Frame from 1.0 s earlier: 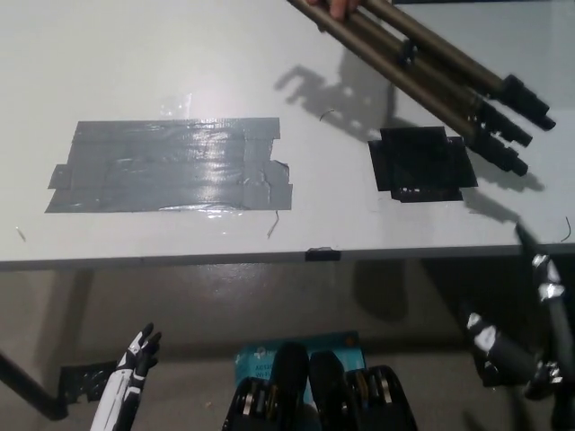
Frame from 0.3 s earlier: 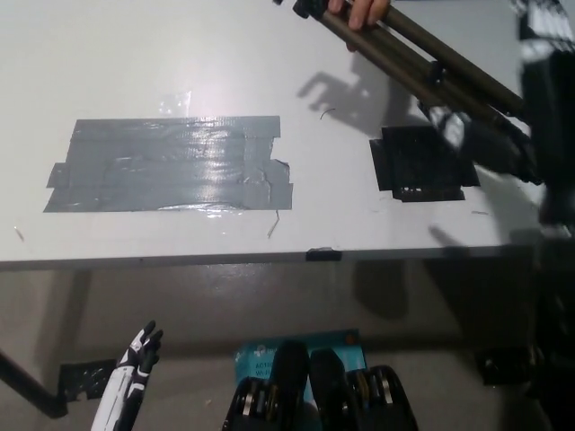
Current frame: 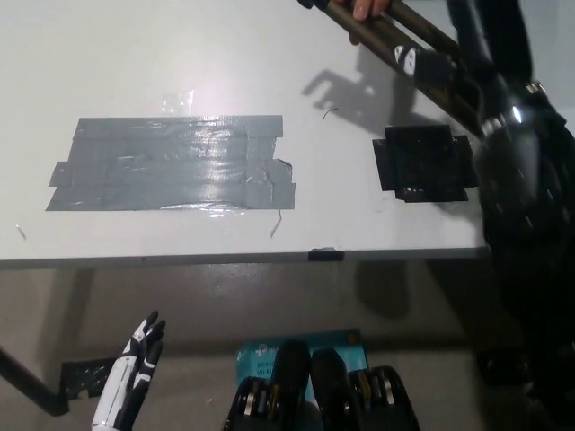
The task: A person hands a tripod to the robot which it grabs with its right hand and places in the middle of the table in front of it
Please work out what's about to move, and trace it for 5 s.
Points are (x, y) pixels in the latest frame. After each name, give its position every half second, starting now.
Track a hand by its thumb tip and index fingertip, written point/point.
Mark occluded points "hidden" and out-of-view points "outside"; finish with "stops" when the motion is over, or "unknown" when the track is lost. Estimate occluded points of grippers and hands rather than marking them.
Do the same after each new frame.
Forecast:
bronze and black folded tripod: (438, 72) (433, 63) (435, 66) (433, 68) (437, 72) (428, 140) (424, 145) (404, 183) stops
left robot hand: (159, 341)/(155, 312) (164, 332)/(159, 301) (169, 327)/(164, 295) (172, 321)/(165, 290) (172, 321)/(165, 290) (179, 317)/(166, 285) (181, 317)/(167, 286) (182, 316)/(167, 284) (182, 310)/(168, 278) (180, 307)/(168, 276) (180, 321)/(168, 291)
right robot hand: (394, 52)/(436, 0) (385, 79)/(420, 0) (402, 84)/(414, 13) (395, 65)/(415, 2) (394, 68)/(404, 7) (402, 149)/(400, 100) (400, 162)/(397, 100) (389, 111)/(400, 9) (404, 83)/(464, 0) (398, 232)/(451, 95) (389, 354)/(422, 257)
human hand: (354, 42)/(359, 18) (354, 46)/(352, 22) (357, 57)/(364, 31) (358, 41)/(364, 7) (351, 24)/(354, 12) outside outside outside outside outside outside

